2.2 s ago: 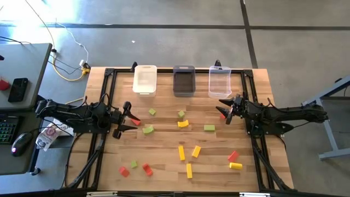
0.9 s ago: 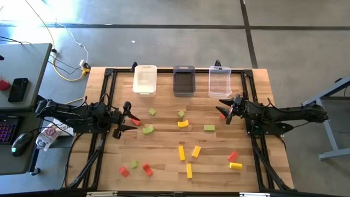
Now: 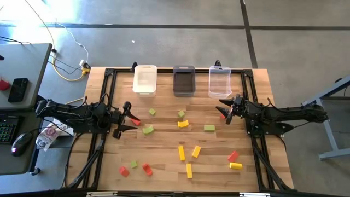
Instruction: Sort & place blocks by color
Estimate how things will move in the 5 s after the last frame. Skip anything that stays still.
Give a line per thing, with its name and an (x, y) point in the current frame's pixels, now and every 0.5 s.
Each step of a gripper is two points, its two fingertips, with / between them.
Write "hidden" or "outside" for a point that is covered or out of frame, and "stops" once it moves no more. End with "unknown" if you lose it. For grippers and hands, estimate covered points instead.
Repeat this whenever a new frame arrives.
robot's left gripper: (140, 122)/(138, 128) (140, 122)/(138, 128) (140, 121)/(138, 128) (140, 121)/(138, 128) (141, 120)/(139, 126) (140, 115)/(138, 122) (144, 109)/(143, 116) (147, 115)/(147, 121) (146, 121)/(147, 127) (146, 123)/(147, 129) (148, 125)/(148, 131)

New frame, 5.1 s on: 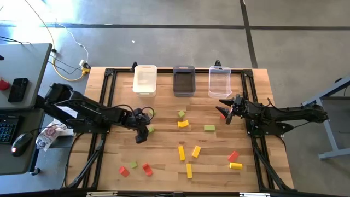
green arch block: (148, 130) (149, 130) (149, 131) (152, 130) hidden hidden hidden hidden hidden hidden (149, 86)
robot's left gripper: (148, 125)/(149, 131) (149, 129)/(150, 134) (149, 129)/(150, 132) (153, 130)/(153, 133) (156, 119)/(156, 122) (153, 96)/(154, 99) (144, 79)/(146, 81) (142, 79)/(144, 81) (143, 80)/(145, 83) (144, 81)/(147, 85) (146, 80)/(149, 84)

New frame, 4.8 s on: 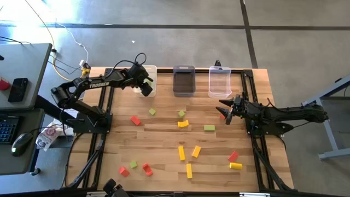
robot's left gripper: (144, 81)/(148, 85) (150, 80)/(154, 84) (150, 95)/(152, 101) (148, 102)/(150, 108) (149, 99)/(150, 106) (157, 93)/(157, 100) stops
robot's right gripper: (216, 107)/(218, 101) (216, 107)/(218, 101) (216, 107)/(218, 101) (216, 107)/(218, 101) (217, 103)/(219, 98) (220, 97)/(223, 91) (219, 95)/(223, 90) (220, 95)/(225, 93) (220, 106)/(227, 108) (219, 113)/(227, 115) (217, 114)/(225, 116)

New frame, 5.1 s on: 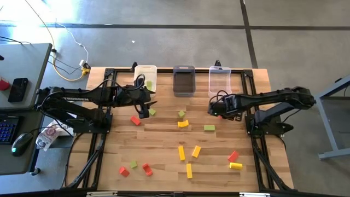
robot's left gripper: (156, 94)/(157, 101) (156, 94)/(157, 101) (155, 93)/(157, 100) (155, 92)/(157, 99) (155, 92)/(156, 99) (155, 92)/(156, 99) (155, 92)/(157, 99) (154, 94)/(155, 101) (151, 94)/(153, 101) (149, 96)/(151, 102) (149, 98)/(152, 104)
robot's right gripper: (215, 114)/(223, 116) (218, 112)/(225, 116) (224, 110)/(231, 115) (222, 112)/(229, 116) (222, 112)/(229, 116) (220, 114)/(227, 117) (223, 115)/(226, 116) (222, 116)/(225, 116) (207, 107)/(211, 106) (205, 92)/(209, 90) (218, 81)/(222, 80)

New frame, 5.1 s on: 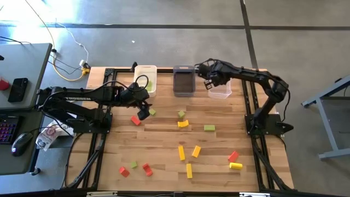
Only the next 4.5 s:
robot's right gripper: (219, 81)/(223, 79) (219, 84)/(222, 82) (218, 85)/(221, 84) (217, 87)/(221, 85) (220, 88)/(225, 85) (213, 96)/(218, 92) (203, 114)/(206, 109) (201, 130)/(200, 123) (199, 139)/(196, 132) (200, 148)/(196, 142)

